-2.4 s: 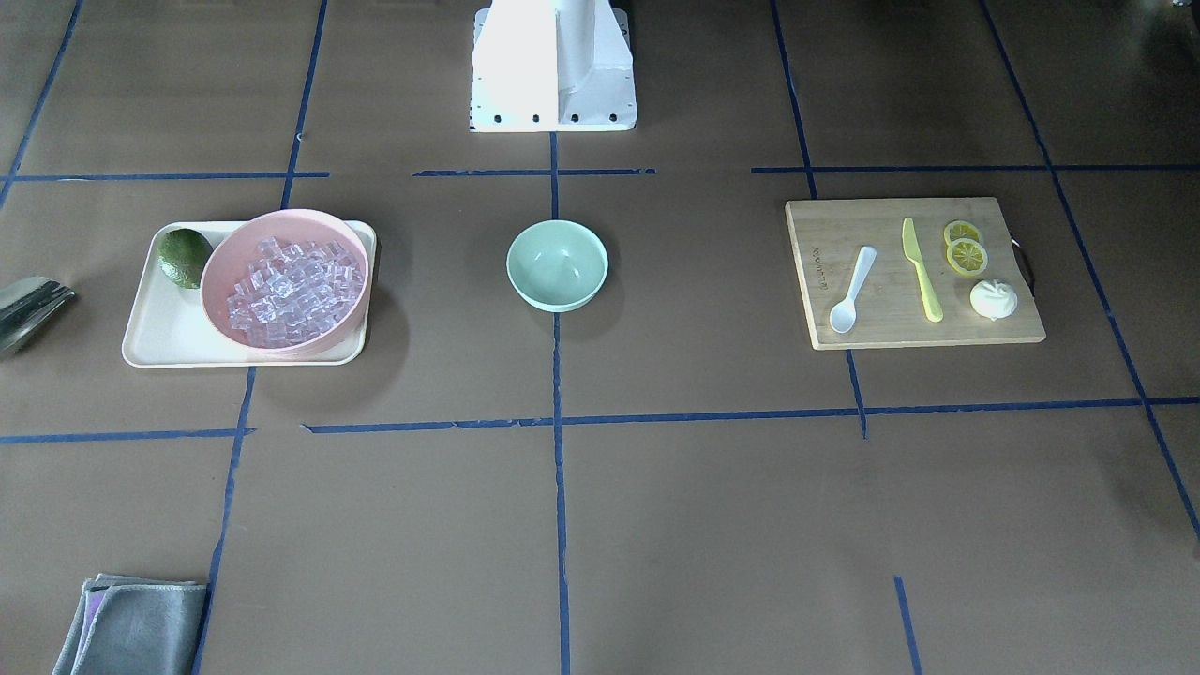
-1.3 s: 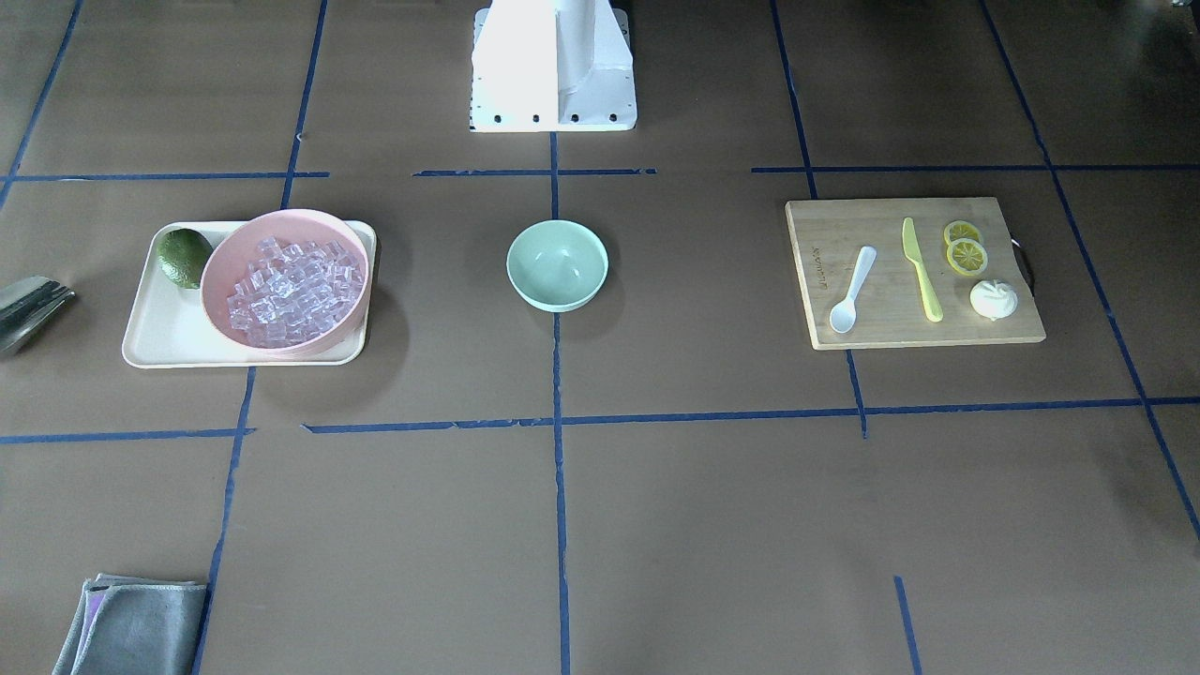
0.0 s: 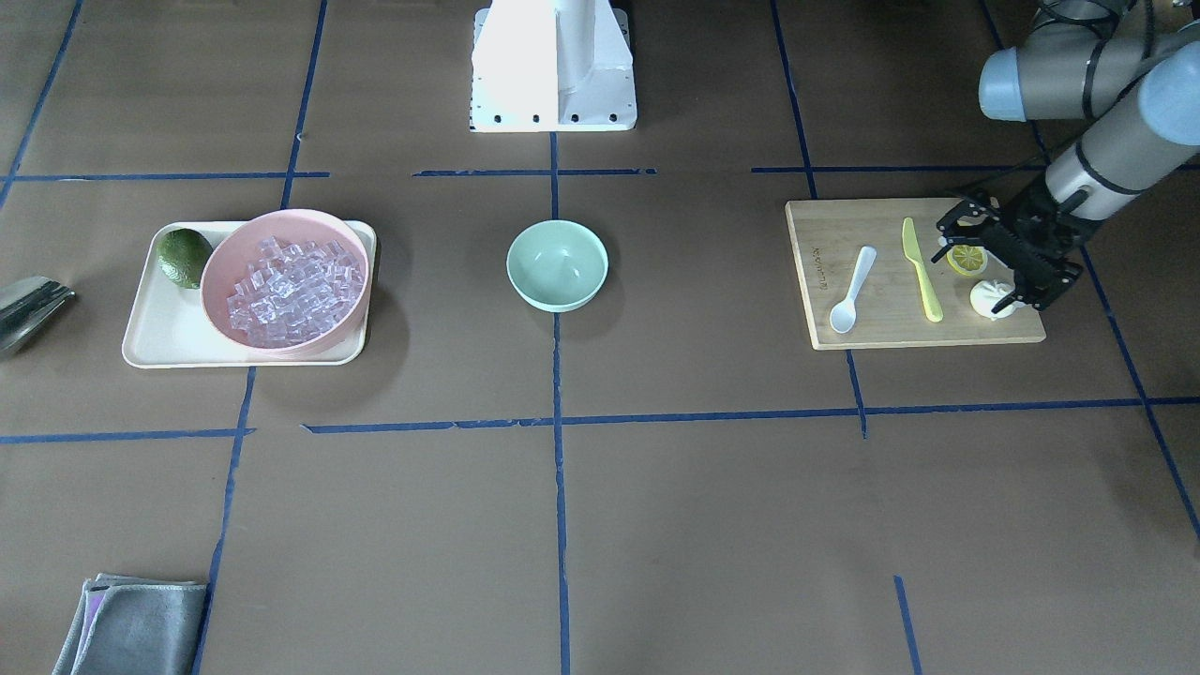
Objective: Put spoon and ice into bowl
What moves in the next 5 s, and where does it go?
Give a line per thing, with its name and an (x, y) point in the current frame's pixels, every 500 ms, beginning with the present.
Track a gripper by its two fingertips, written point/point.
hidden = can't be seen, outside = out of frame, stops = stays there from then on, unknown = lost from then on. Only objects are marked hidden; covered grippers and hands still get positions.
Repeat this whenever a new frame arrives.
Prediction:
white plastic spoon: (851, 292) (851, 292) (851, 292) (851, 292) (851, 292) (846, 288) (841, 284) (811, 276) (717, 260) (626, 244) (594, 257)
robot's left gripper: (995, 308)/(939, 262) (911, 306)/(857, 268) (899, 309)/(842, 276) (889, 309)/(833, 277) (878, 304)/(826, 273) (873, 302)/(833, 278) (858, 292)/(844, 284) (842, 279)/(833, 273) (765, 263)/(756, 256) (640, 232)/(630, 227) (577, 225)/(568, 220)

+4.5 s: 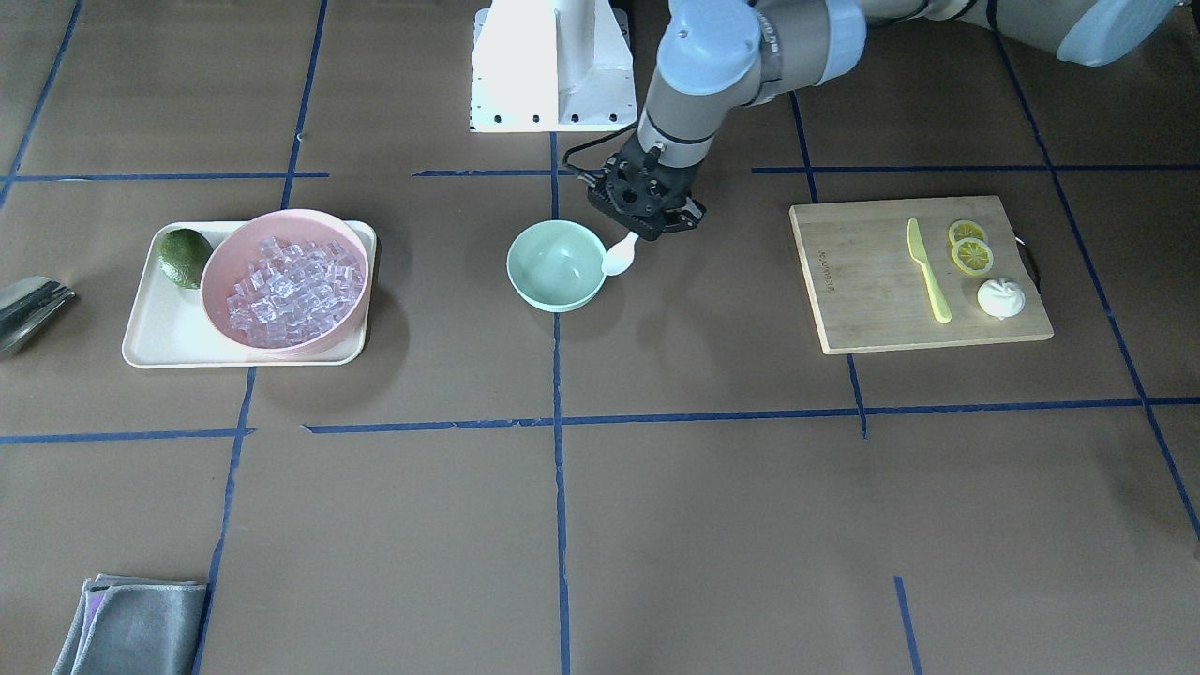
white plastic spoon: (628, 244) (596, 256) (565, 268) (568, 265) stops
robot's left gripper: (646, 233)/(636, 227) (578, 226)/(569, 221) (585, 233)/(542, 209) (624, 248)/(565, 216) (770, 265)/(708, 231) (987, 249)/(907, 225) outside/(1128, 207) outside outside stops
robot's right gripper: outside outside outside outside outside outside (5, 214)/outside (115, 236)/(25, 257) (255, 253)/(171, 267) (313, 281)/(241, 297) (318, 285)/(258, 314)

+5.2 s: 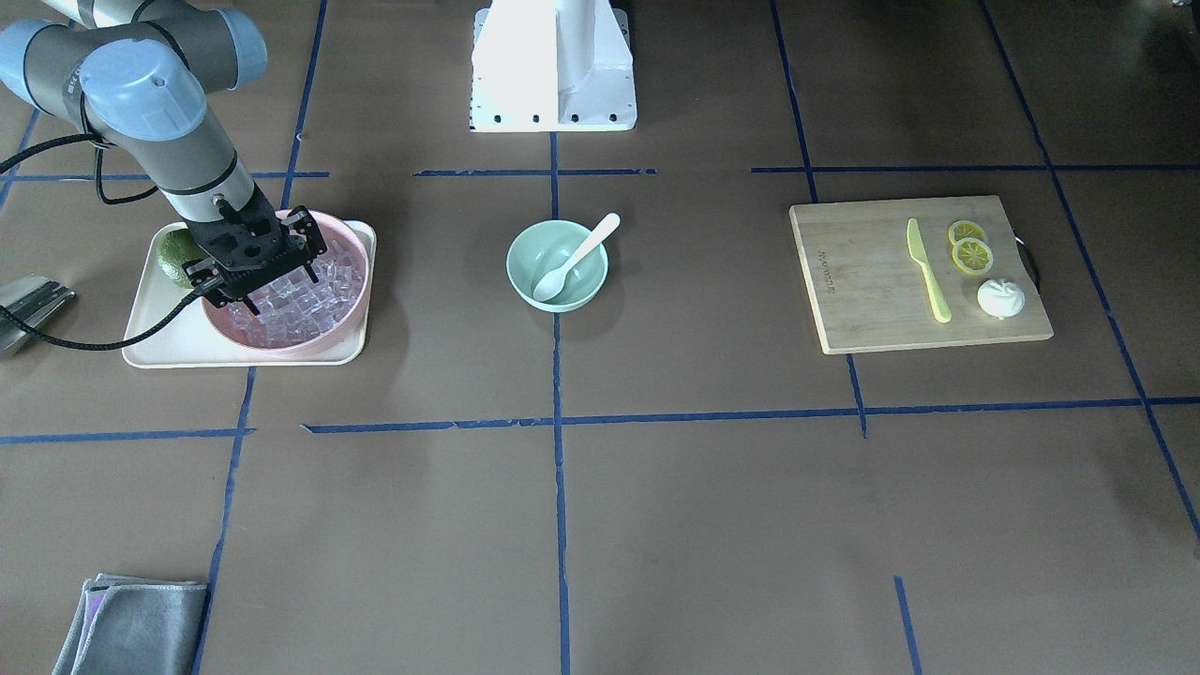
clear ice cube: (283, 279) (283, 279) (283, 279) (283, 279) (311, 265) (387, 238) (465, 246) (543, 255) (566, 272) (566, 286) (561, 287)
robot's right gripper: (314, 282)/(258, 312) (300, 275)/(251, 302) (303, 275)/(265, 296) (293, 280)/(277, 289) (307, 255)/(290, 262) (408, 234)/(391, 234) (511, 236)/(495, 235) (576, 257)/(561, 254) (576, 272)/(560, 268) (595, 271)/(545, 261) (554, 304)/(481, 294)

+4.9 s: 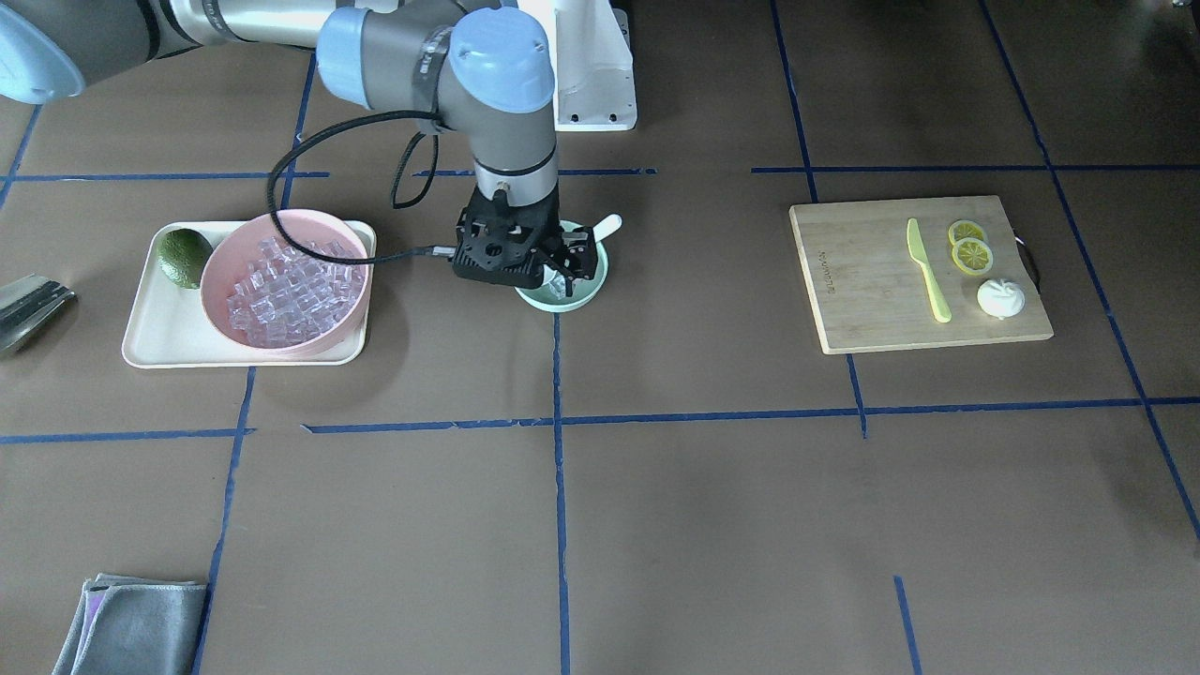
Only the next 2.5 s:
robot's right gripper: (577, 290)/(505, 279) (413, 350)/(329, 350) (140, 330)/(43, 349) outside outside outside

